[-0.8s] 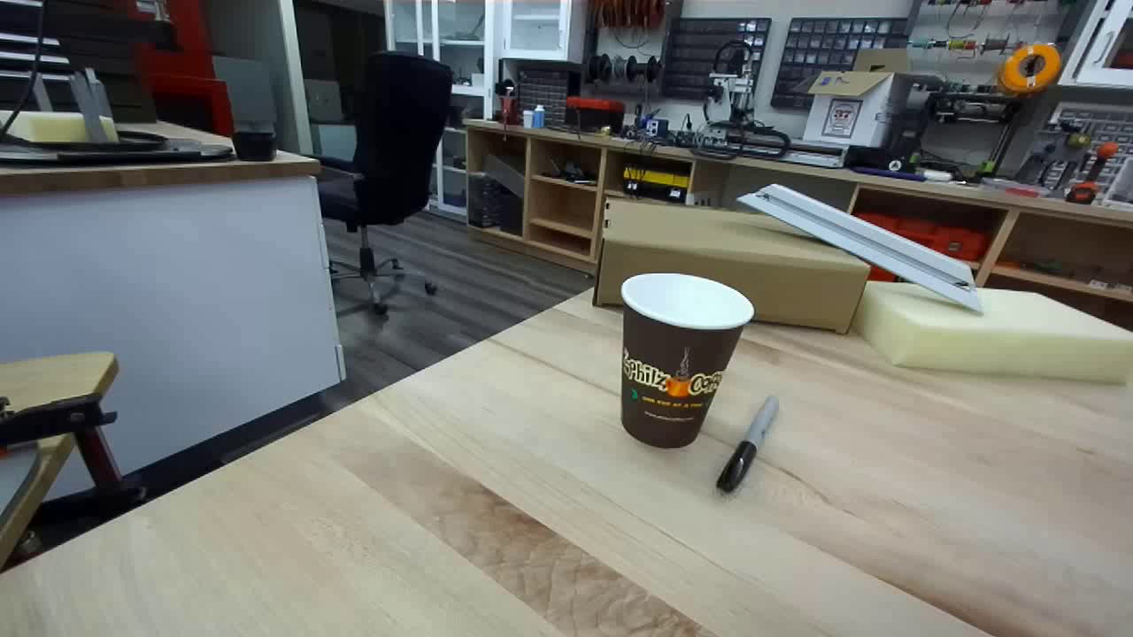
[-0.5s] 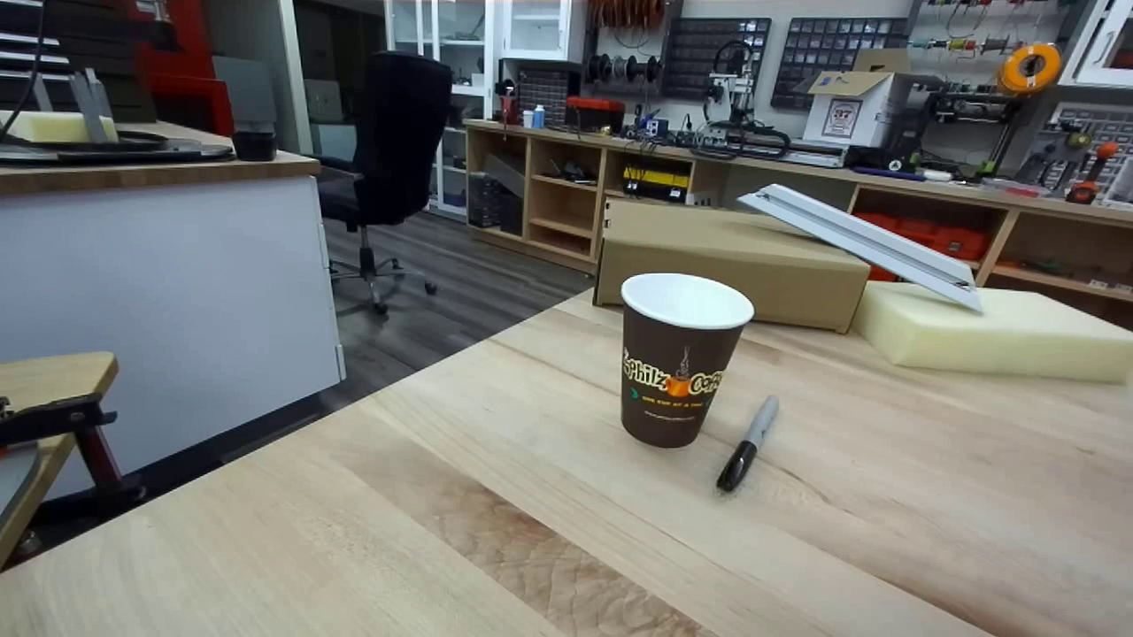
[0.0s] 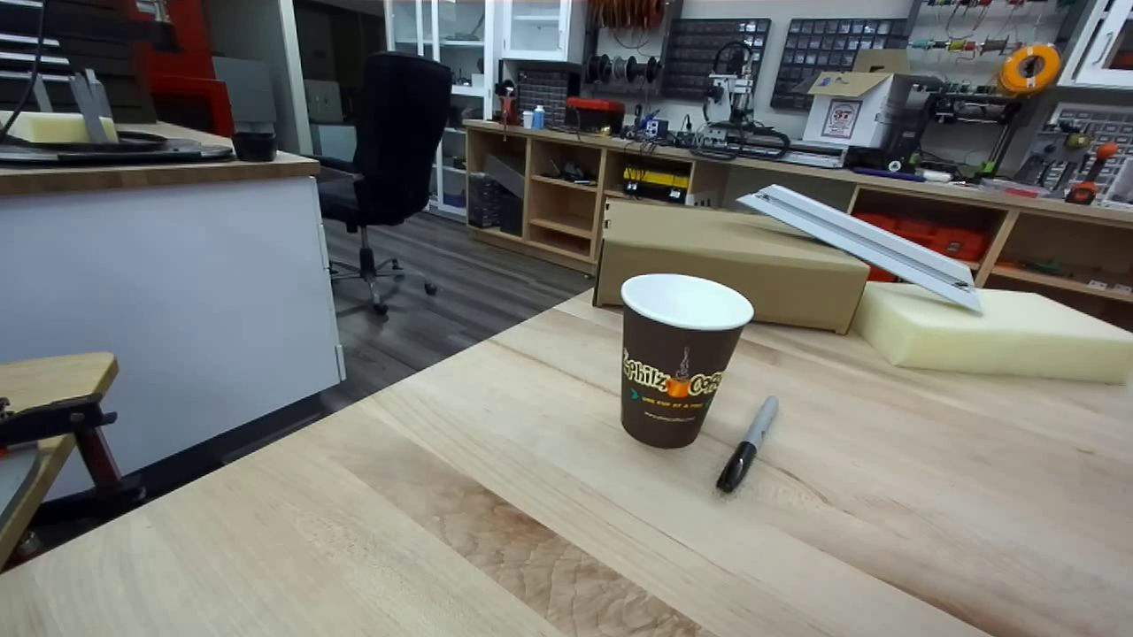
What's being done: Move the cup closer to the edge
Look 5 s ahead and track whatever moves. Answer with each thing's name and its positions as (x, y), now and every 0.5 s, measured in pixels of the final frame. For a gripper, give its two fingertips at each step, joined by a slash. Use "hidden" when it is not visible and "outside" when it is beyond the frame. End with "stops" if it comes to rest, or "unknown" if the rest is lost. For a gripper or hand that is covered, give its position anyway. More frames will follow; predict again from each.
brown paper coffee cup: (678, 356) (678, 356) (678, 356) (678, 356) (673, 353) (665, 349) (656, 344) (662, 341) (671, 339) (708, 348) (765, 350)
gripper: outside outside outside (862, 110)/(697, 97) (795, 195)/(655, 149) (751, 305)/(632, 250) (747, 369)/(649, 331) (726, 359)/(693, 348) (737, 324)/(733, 323) (766, 321)/(761, 320) (873, 323)/(866, 321)

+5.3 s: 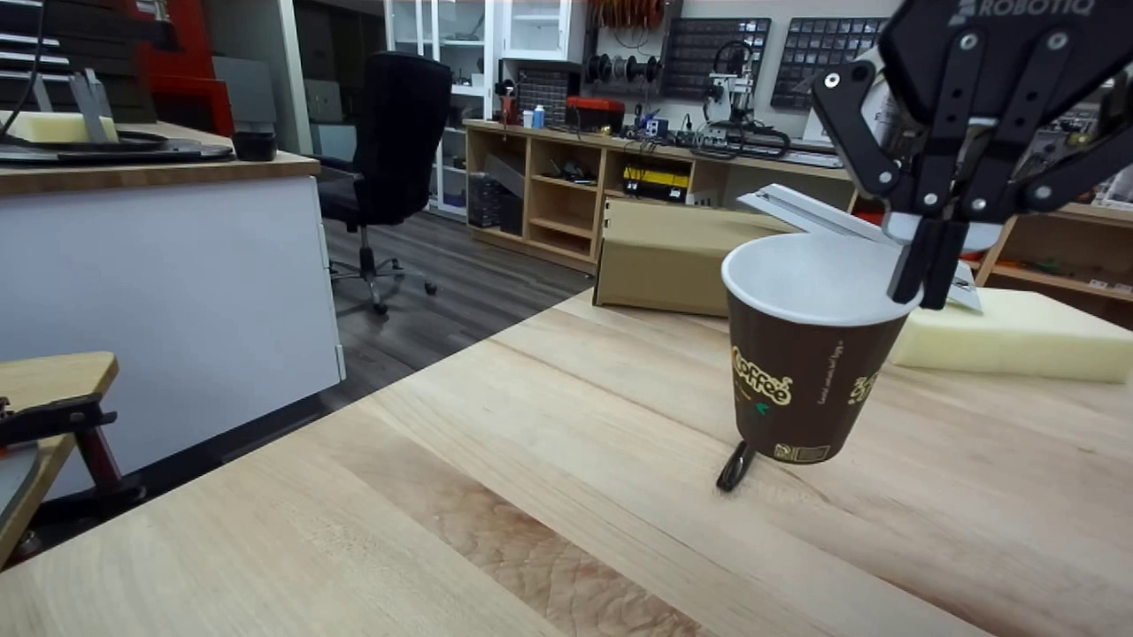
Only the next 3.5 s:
brown paper coffee cup: (813, 341) (850, 353) (867, 349) (873, 337) (854, 313) (765, 260) (699, 258) (640, 276)
gripper: (918, 309)/(911, 308) (945, 310)/(937, 309) (1046, 341)/(1037, 339) (1059, 352)/(1049, 350) (952, 271)/(945, 270) (833, 231)/(829, 230) (749, 237)/(745, 236) (690, 263)/(687, 261)

